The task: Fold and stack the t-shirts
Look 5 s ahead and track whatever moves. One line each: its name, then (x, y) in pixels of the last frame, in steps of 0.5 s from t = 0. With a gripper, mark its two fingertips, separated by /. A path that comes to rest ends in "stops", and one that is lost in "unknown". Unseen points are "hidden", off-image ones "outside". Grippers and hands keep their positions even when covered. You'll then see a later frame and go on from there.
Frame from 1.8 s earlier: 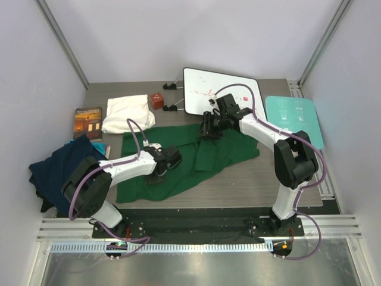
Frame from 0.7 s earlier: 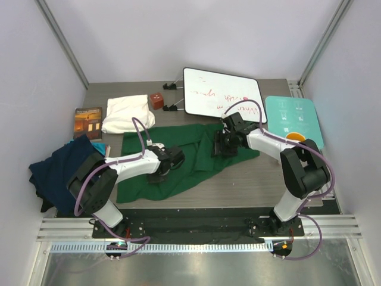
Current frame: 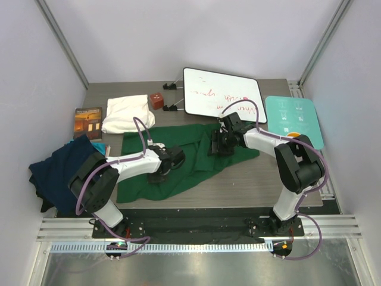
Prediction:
robot's left gripper: (150, 182)/(155, 181) (150, 182)/(155, 181) (150, 181)/(155, 181) (150, 181)/(155, 181) (150, 182)/(155, 181) (150, 181)/(155, 181) (150, 181)/(155, 181) (150, 181)/(155, 181) (150, 182)/(155, 181) (139, 187)/(146, 186) (135, 190)/(145, 188)
robot's right gripper: (208, 155)/(218, 155) (210, 154)/(213, 154) (212, 149)/(212, 149) (212, 151)/(215, 151) (210, 150)/(219, 150) (210, 150)/(219, 150) (208, 150)/(217, 150) (210, 149)/(211, 150) (214, 149)/(214, 149) (227, 160)/(227, 160) (234, 171)/(234, 171)

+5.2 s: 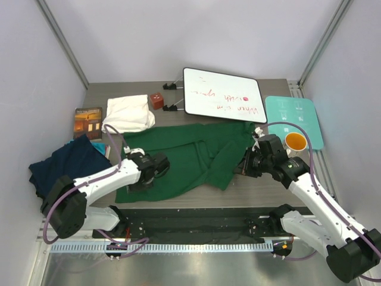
robot's left gripper: (131, 190)/(142, 187) (124, 194)/(135, 190) (124, 192)/(134, 188) (127, 195)/(133, 192) (128, 196)/(134, 194) (134, 192)/(140, 190) (130, 196)/(136, 192) (123, 200)/(131, 194) (129, 198)/(136, 192) (130, 196)/(136, 191) (128, 199)/(134, 194)
robot's right gripper: (234, 171)/(234, 171) (234, 169)/(234, 169) (235, 151)/(235, 151) (236, 151)/(236, 151) (234, 154)/(234, 154) (234, 152)/(234, 152) (232, 151)/(232, 151) (231, 150)/(231, 150) (229, 148)/(229, 148) (230, 143)/(230, 143) (229, 142)/(229, 142)

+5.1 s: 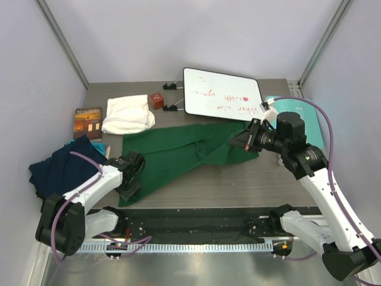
green t-shirt: (179, 154) (177, 156) (179, 158) (182, 156) (186, 153) (194, 154) (199, 156) stops
robot's left gripper: (129, 199)/(134, 194) (132, 195)/(132, 195) (130, 189)/(130, 189) (129, 176)/(129, 176) (128, 169)/(128, 169) (130, 168)/(130, 168) (131, 166)/(131, 166) (130, 168)/(130, 168) (130, 161)/(130, 161) (133, 156)/(133, 156) (135, 157)/(135, 157)
robot's right gripper: (229, 141)/(229, 141) (229, 140)/(229, 140) (228, 147)/(228, 147) (229, 151)/(229, 151) (235, 151)/(235, 151) (250, 177)/(250, 177) (259, 181)/(259, 181) (261, 183)/(261, 183) (255, 170)/(255, 170) (249, 153)/(249, 153) (251, 143)/(251, 143)

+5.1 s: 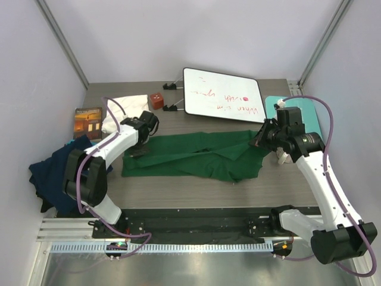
green t-shirt: (200, 156) (200, 155) (200, 153) (199, 154) (198, 154) (198, 154) (198, 154) (198, 154) (197, 154) (194, 153) (191, 154)
robot's left gripper: (135, 157)/(135, 157) (138, 155)/(138, 155) (139, 149)/(139, 149) (132, 150)/(139, 149) (142, 156)/(149, 155) (150, 160)/(156, 160) (148, 157)/(154, 156) (141, 150)/(147, 150) (138, 148)/(144, 147) (134, 156)/(140, 155) (132, 159)/(138, 159)
robot's right gripper: (251, 143)/(251, 143) (243, 138)/(243, 138) (239, 125)/(239, 125) (235, 128)/(235, 128) (233, 128)/(233, 128) (232, 128)/(232, 128) (232, 128)/(232, 128) (232, 128)/(232, 128) (233, 126)/(233, 126) (228, 121)/(229, 121) (236, 118)/(243, 119)

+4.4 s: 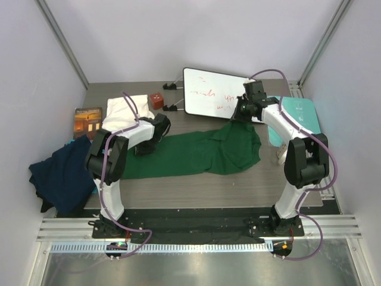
green t-shirt: (195, 153) (192, 154) (189, 155) (189, 155) (189, 155) (188, 155) (189, 154) (189, 155) (188, 156) (186, 157) (185, 160)
robot's left gripper: (135, 154)/(141, 154) (133, 158)/(139, 157) (142, 154)/(148, 154) (157, 155)/(163, 155) (158, 156)/(164, 156) (163, 159)/(163, 159) (162, 159)/(162, 159) (159, 160)/(159, 160) (155, 162)/(158, 162) (150, 169)/(152, 169) (156, 177)/(156, 177)
robot's right gripper: (231, 121)/(231, 121) (230, 120)/(236, 121) (243, 145)/(251, 147) (246, 153)/(258, 154) (245, 160)/(257, 162) (248, 160)/(250, 161) (257, 152)/(259, 152) (260, 150)/(269, 153) (248, 145)/(256, 147) (241, 160)/(247, 161) (242, 157)/(242, 157)

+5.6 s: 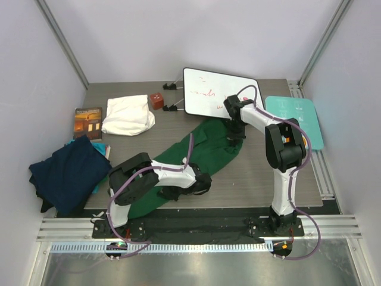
green t-shirt: (185, 167) (180, 167) (182, 167) (185, 167) (185, 167) (185, 167) (190, 170) (194, 174) (198, 176) stops
robot's left gripper: (159, 194)/(159, 194) (171, 198)/(171, 198) (188, 190)/(188, 190) (197, 188)/(197, 188) (183, 185)/(183, 185) (183, 190)/(183, 190) (188, 195)/(188, 195) (197, 203)/(197, 203) (206, 204)/(209, 206) (170, 175)/(182, 177) (155, 192)/(170, 192)
robot's right gripper: (232, 146)/(232, 146) (217, 132)/(217, 132) (214, 132)/(216, 132) (220, 123)/(223, 123) (223, 136)/(225, 136) (206, 152)/(206, 152) (204, 146)/(204, 146) (200, 140)/(200, 140) (197, 139)/(200, 138) (207, 126)/(211, 125) (223, 175)/(230, 176)

